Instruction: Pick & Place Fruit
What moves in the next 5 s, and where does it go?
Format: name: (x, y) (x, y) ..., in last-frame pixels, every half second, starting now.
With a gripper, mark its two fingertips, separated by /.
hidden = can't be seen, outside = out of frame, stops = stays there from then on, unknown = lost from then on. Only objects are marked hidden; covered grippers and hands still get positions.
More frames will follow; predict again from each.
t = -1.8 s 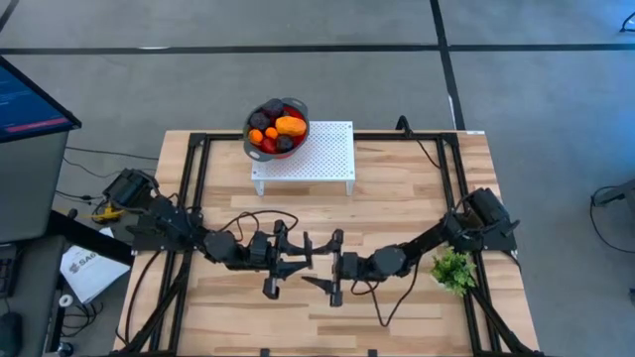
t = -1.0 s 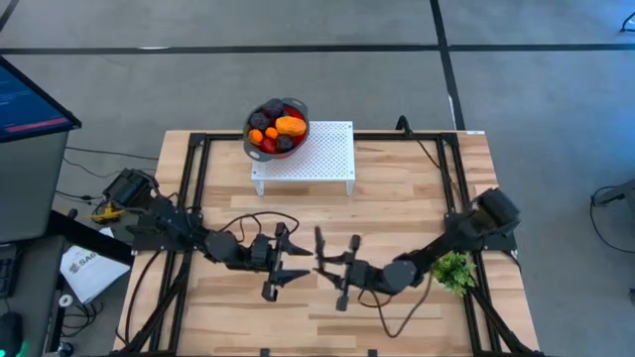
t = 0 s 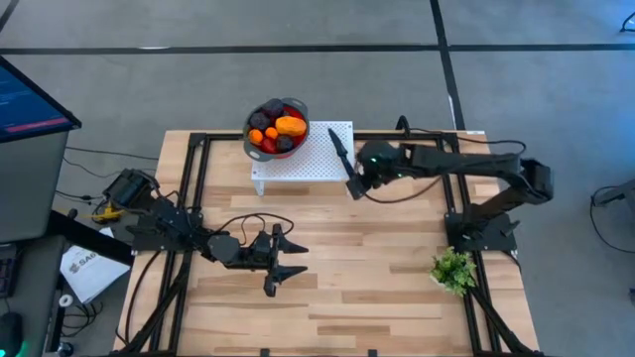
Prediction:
black knife: (341, 153) (336, 153) (330, 153) stops
robot's left gripper: (309, 252)/(308, 268) (309, 252)/(308, 268) (309, 252)/(308, 268) (309, 252)/(308, 268) (309, 253)/(307, 269) (309, 253)/(307, 269) (308, 252)/(308, 268) (308, 250)/(308, 266) (285, 217)/(283, 230) (253, 208)/(253, 208) (251, 219)/(251, 220)
robot's right gripper: (349, 186)/(353, 183) (340, 179)/(345, 176) (334, 171)/(340, 168) (339, 162)/(344, 157) (379, 166)/(382, 159) (404, 218)/(402, 210) (428, 218)/(424, 209) (408, 206)/(407, 197) (399, 208)/(398, 200) (398, 211)/(398, 204) (398, 214)/(398, 206)

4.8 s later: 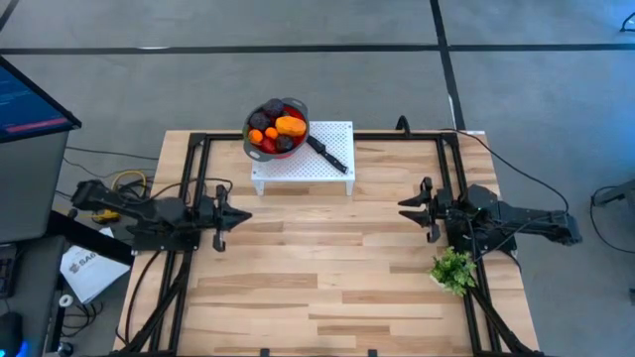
robot's left gripper: (252, 215)/(252, 216) (252, 220)/(252, 220) (254, 221)/(254, 222) (252, 205)/(253, 205) (245, 198)/(246, 198) (249, 199)/(249, 200) (250, 230)/(250, 230) stops
robot's right gripper: (398, 212)/(398, 204) (398, 207)/(398, 206) (398, 206)/(398, 206) (398, 209)/(398, 209) (397, 211)/(397, 211) (397, 212)/(397, 212) (397, 212)/(397, 212) (397, 212)/(397, 212) (398, 215)/(398, 215) stops

